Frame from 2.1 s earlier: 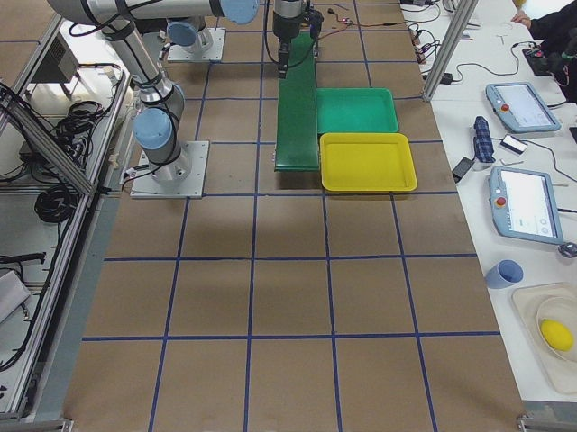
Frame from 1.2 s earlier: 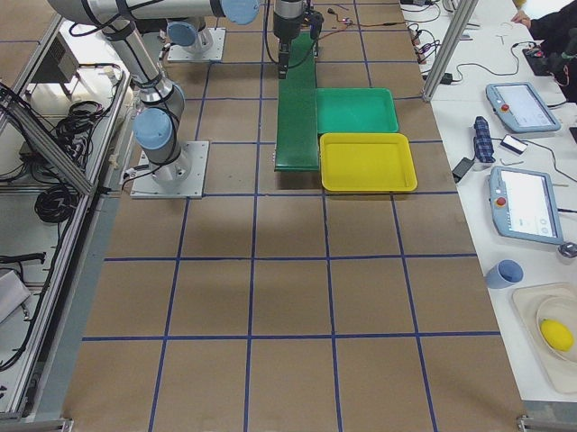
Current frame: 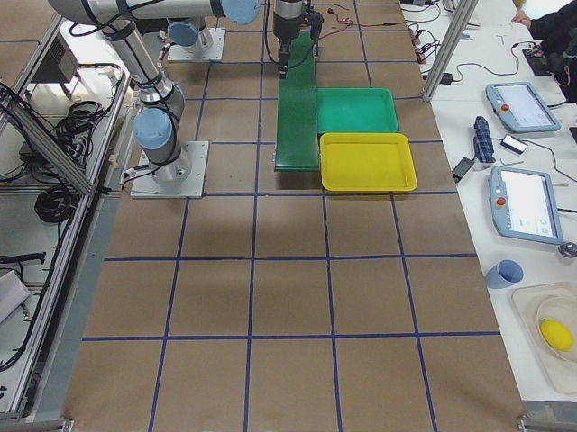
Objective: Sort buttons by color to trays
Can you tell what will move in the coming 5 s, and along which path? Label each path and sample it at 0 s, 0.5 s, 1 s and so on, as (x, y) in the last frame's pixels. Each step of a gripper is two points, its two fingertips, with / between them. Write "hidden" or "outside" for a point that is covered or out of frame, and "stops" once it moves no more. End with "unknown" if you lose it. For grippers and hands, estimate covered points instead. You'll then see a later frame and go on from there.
robot's left gripper: outside outside outside outside outside outside outside (285, 2)/(303, 3) (287, 5)/(304, 6) (293, 8)/(309, 8) (293, 12)/(309, 12)

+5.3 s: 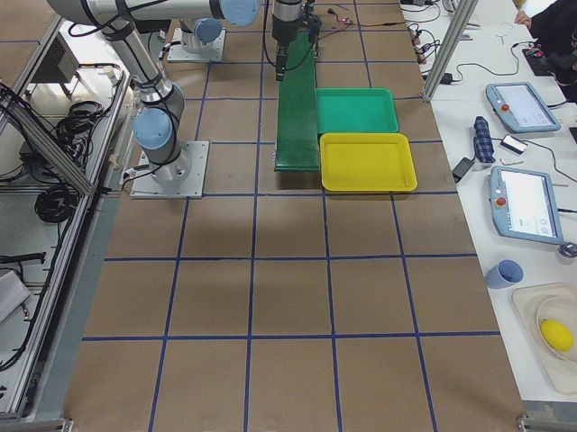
robot's left gripper: (293, 13)/(308, 13) (294, 16)/(306, 16) (295, 18)/(305, 18) (298, 15)/(306, 15) (301, 10)/(310, 10) (302, 13)/(312, 12) (300, 21)/(310, 21) (293, 30)/(303, 31) (290, 32)/(300, 33) stops

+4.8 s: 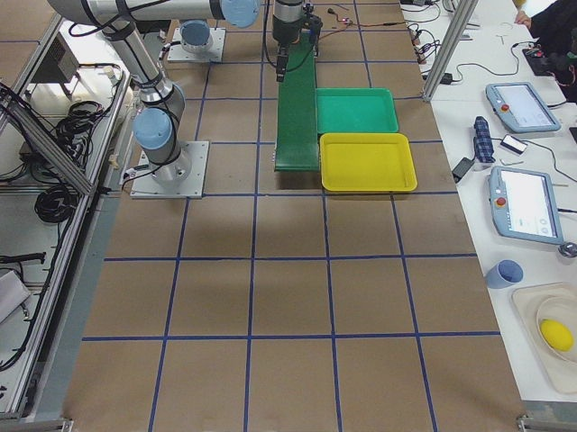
orange cylinder: hidden hidden (295, 41) (295, 42) (295, 44) (295, 46) (295, 49) (295, 51) (295, 53) (295, 56) (296, 58)
robot's left gripper: (288, 33)/(300, 34) (287, 28)/(305, 29) (292, 18)/(310, 18) (291, 7)/(308, 8) (287, 4)/(301, 6) outside/(292, 0) outside/(291, 1) outside/(295, 3) (287, 2)/(296, 8) stops

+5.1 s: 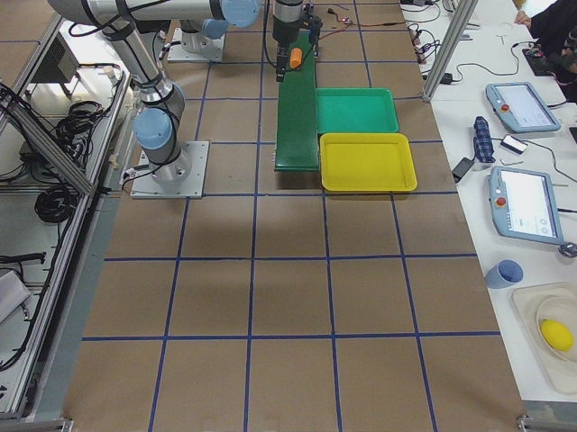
orange cylinder: (296, 58) (296, 61) (296, 64) (296, 67) (296, 70) (296, 73) (296, 76) (296, 79) (296, 81) (296, 84) (296, 88)
robot's left gripper: (286, 4)/(292, 11) (287, 6)/(292, 12) (287, 4)/(292, 9) (284, 4)/(290, 8) (284, 3)/(291, 7) (286, 5)/(294, 8) (291, 12)/(299, 14) (292, 14)/(301, 16) (293, 19)/(302, 21) (293, 25)/(303, 26) (293, 28)/(303, 29)

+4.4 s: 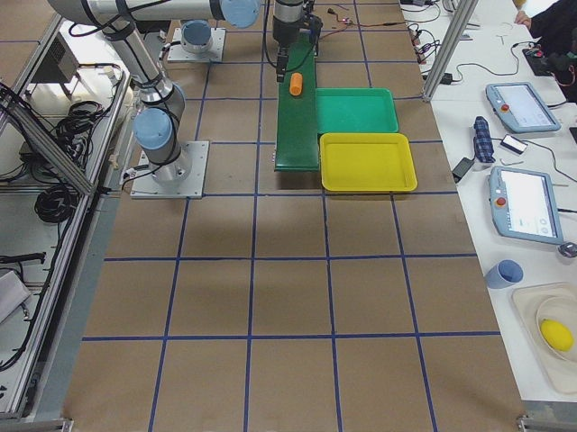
orange cylinder: (296, 84) (296, 87) (296, 90) (296, 93) (296, 95) (297, 97) (298, 100) (298, 103) (298, 106) (298, 110) (298, 113)
robot's left gripper: (293, 23)/(303, 25) (293, 27)/(303, 29) (291, 29)/(301, 29) (290, 29)/(300, 30) (289, 32)/(299, 32) (289, 32)/(299, 33) (287, 27)/(304, 28) (291, 20)/(307, 21) (292, 12)/(307, 14) (293, 6)/(306, 8) (291, 7)/(303, 10)

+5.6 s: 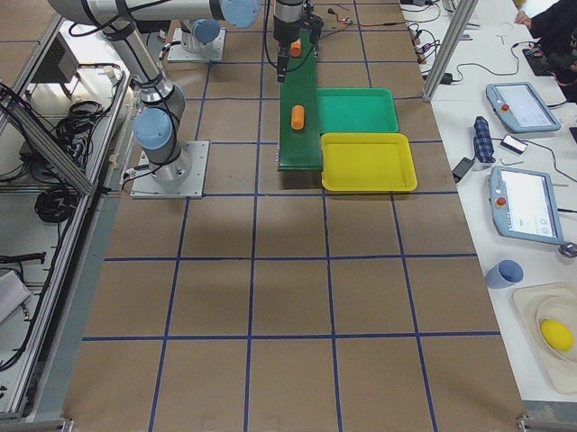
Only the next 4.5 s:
orange cylinder: (298, 117) (298, 121) (298, 124) (298, 128) (298, 132) (298, 135) (298, 139) (298, 143) (298, 146) (298, 151)
orange cylinder: (296, 47) (296, 49) (296, 51) (296, 54) (296, 57) (296, 59) (296, 62) (296, 65) (296, 68) (296, 71)

